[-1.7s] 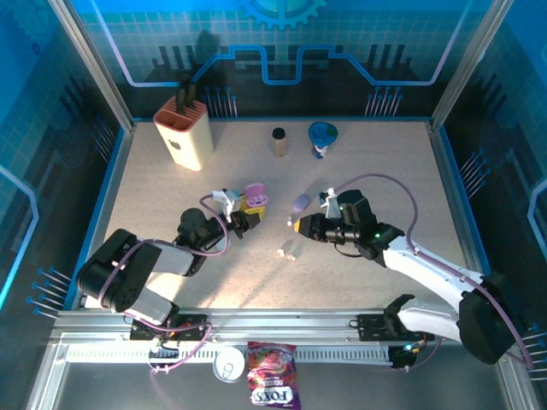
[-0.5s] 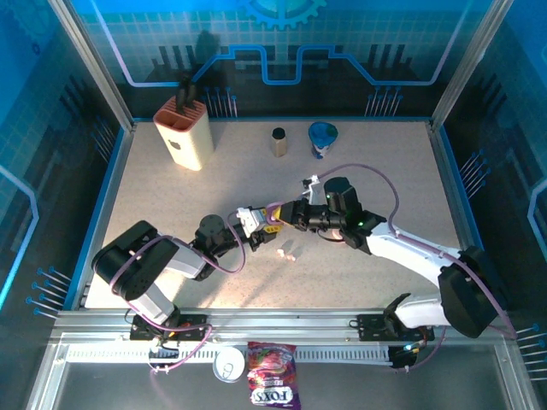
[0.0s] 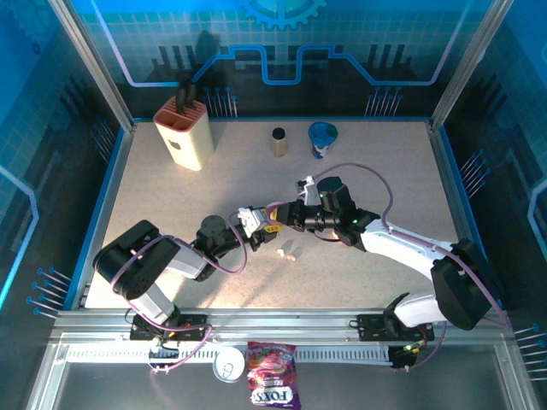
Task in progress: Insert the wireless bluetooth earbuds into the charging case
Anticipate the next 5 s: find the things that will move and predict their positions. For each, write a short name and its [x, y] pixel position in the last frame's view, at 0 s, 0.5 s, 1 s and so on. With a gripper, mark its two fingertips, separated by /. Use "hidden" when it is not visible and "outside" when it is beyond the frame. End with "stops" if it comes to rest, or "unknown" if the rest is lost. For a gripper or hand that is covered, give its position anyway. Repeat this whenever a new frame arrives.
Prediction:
purple charging case: [273, 213] [274, 212] [275, 211] [278, 210] [281, 210] [287, 210] [299, 212] [311, 215] [317, 218] [316, 223] [317, 224]
robot's left gripper: [276, 214]/[281, 223] [276, 213]/[281, 221] [278, 213]/[283, 223] [280, 215]/[285, 224] [280, 211]/[286, 221] [285, 206]/[290, 215] [285, 205]/[290, 214] [280, 200]/[293, 225] [273, 206]/[288, 235] [269, 215]/[283, 242] [251, 206]/[272, 227]
robot's right gripper: [273, 216]/[276, 218] [273, 216]/[280, 218] [277, 200]/[285, 199] [272, 200]/[281, 199] [284, 205]/[293, 204] [288, 208]/[297, 212] [287, 206]/[289, 209] [311, 205]/[314, 208] [320, 219]/[325, 221] [314, 216]/[323, 220] [324, 211]/[342, 213]

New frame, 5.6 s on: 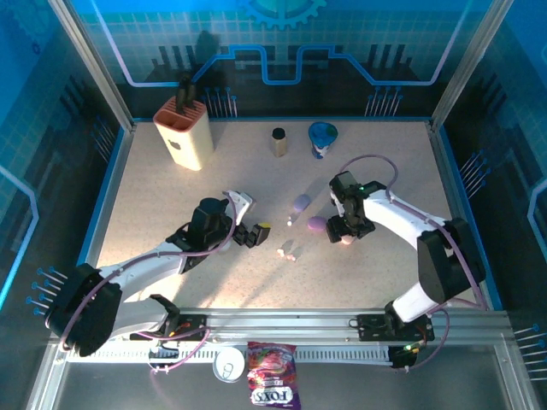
pink charging case: [345, 236] [345, 236] [344, 236] [330, 229] [316, 223] [303, 216] [302, 215] [301, 214] [301, 208] [300, 196] [300, 185]
robot's left gripper: [246, 206]/[268, 225] [246, 206]/[268, 225] [247, 208]/[269, 226] [248, 208]/[269, 226] [251, 212]/[272, 220] [269, 213]/[282, 211] [287, 221]/[296, 218] [292, 218]/[295, 217] [291, 205]/[293, 203] [293, 189]/[294, 187] [294, 186]/[294, 184]
robot's right gripper: [337, 237]/[358, 230] [341, 242]/[355, 237] [339, 240]/[351, 236] [337, 238]/[347, 234] [321, 221]/[328, 215] [304, 224]/[310, 216] [298, 226]/[303, 219] [299, 226]/[304, 219] [302, 213]/[317, 202] [305, 191]/[309, 195] [304, 186]/[303, 189]

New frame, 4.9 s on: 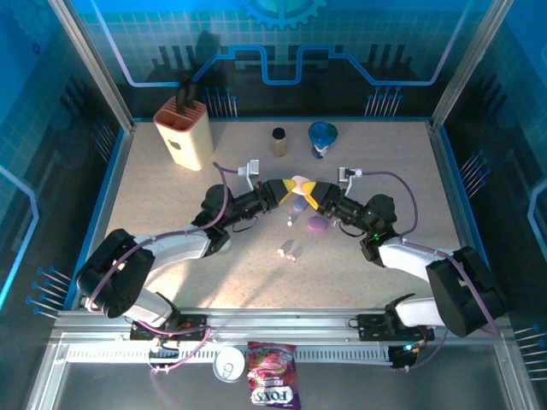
pink charging case: [300, 185] [299, 186] [297, 196] [290, 202] [287, 205] [287, 205] [288, 206] [289, 212] [289, 214] stops
robot's left gripper: [294, 186]/[295, 184] [289, 188]/[293, 186] [280, 188]/[290, 207] [286, 196]/[292, 213] [289, 201]/[293, 216] [289, 201]/[293, 216] [290, 203]/[292, 214] [291, 207]/[293, 218] [289, 217]/[290, 228] stops
robot's right gripper: [304, 186]/[304, 190] [303, 188]/[302, 191] [302, 198]/[302, 201] [293, 204]/[293, 207] [292, 206]/[293, 209] [293, 207]/[293, 210] [294, 206]/[294, 210] [300, 201]/[306, 205] [283, 223]/[297, 194] [285, 224]/[299, 195] [285, 211]/[304, 185]

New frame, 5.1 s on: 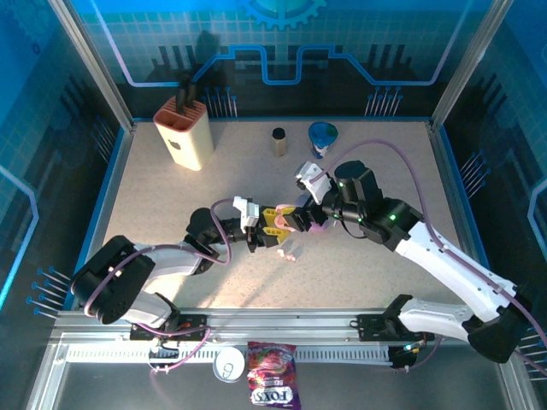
pink charging case: [286, 217] [285, 211] [277, 200] [267, 195] stops
robot's left gripper: [289, 219]/[289, 229] [288, 217]/[288, 227] [276, 202]/[279, 211] [268, 198]/[272, 207] stops
robot's right gripper: [285, 210]/[303, 184] [287, 209]/[305, 184] [310, 215]/[328, 207] [295, 247]/[306, 245] [281, 251]/[291, 248] [282, 255]/[291, 252] [286, 258]/[293, 256] [289, 257]/[293, 256] [295, 248]/[299, 247] [326, 231]/[330, 231] [334, 231]/[337, 231]

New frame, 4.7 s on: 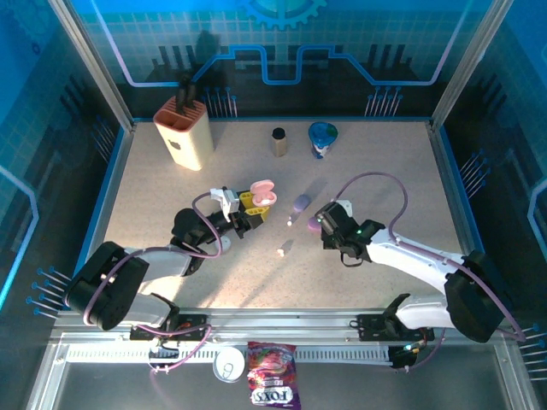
pink charging case: [263, 193] [267, 197] [274, 201] [277, 202] [279, 204] [278, 204] [273, 200] [268, 196] stops
pink earbud: hidden hidden hidden hidden hidden [281, 210] [277, 206] [273, 202] stops
robot's left gripper: [264, 196]/[268, 205] [266, 200]/[271, 209] [274, 204]/[278, 213] [280, 210]/[282, 219] [280, 209]/[283, 218] [280, 208]/[283, 216] [275, 201]/[279, 209] [268, 198]/[272, 207] stops
robot's right gripper: [333, 233]/[336, 233] [331, 226]/[335, 226] [303, 208]/[306, 206] [288, 206]/[291, 204] [286, 206]/[289, 205] [289, 209]/[300, 203] [300, 221]/[312, 220] [278, 238]/[289, 238] [273, 246]/[282, 245] [276, 250]/[283, 250] [278, 251]/[282, 251]

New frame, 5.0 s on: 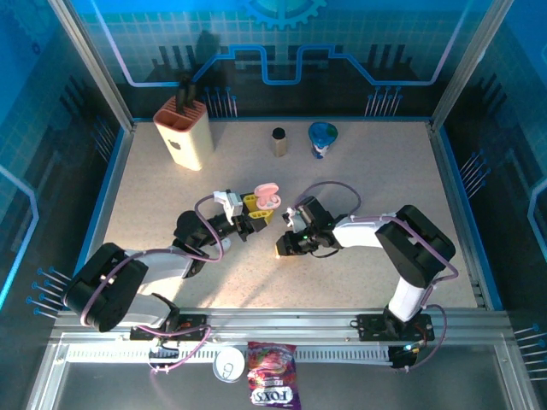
pink charging case: [268, 196] [267, 195] [279, 205] [281, 206] [282, 208] [282, 208] [283, 208] [283, 208] [282, 205] [280, 202] [279, 200]
pink earbud: [273, 202] [273, 199] [285, 208] hidden hidden hidden hidden [288, 212] hidden hidden hidden
robot's left gripper: [268, 199]/[273, 208] [267, 198]/[272, 206] [277, 206]/[283, 215] [280, 208]/[285, 216] [280, 207]/[285, 216] [280, 206]/[285, 215] [280, 205]/[286, 214] [282, 208]/[287, 217] [280, 203]/[286, 211] stops
robot's right gripper: [278, 251]/[282, 251] [293, 229]/[297, 229] [290, 203]/[294, 203] [280, 207]/[284, 206] [279, 208]/[282, 207] [277, 209]/[283, 208] [283, 203]/[292, 200] [282, 194]/[289, 192] [287, 199]/[303, 198] [281, 200]/[290, 204] [284, 198]/[287, 200]

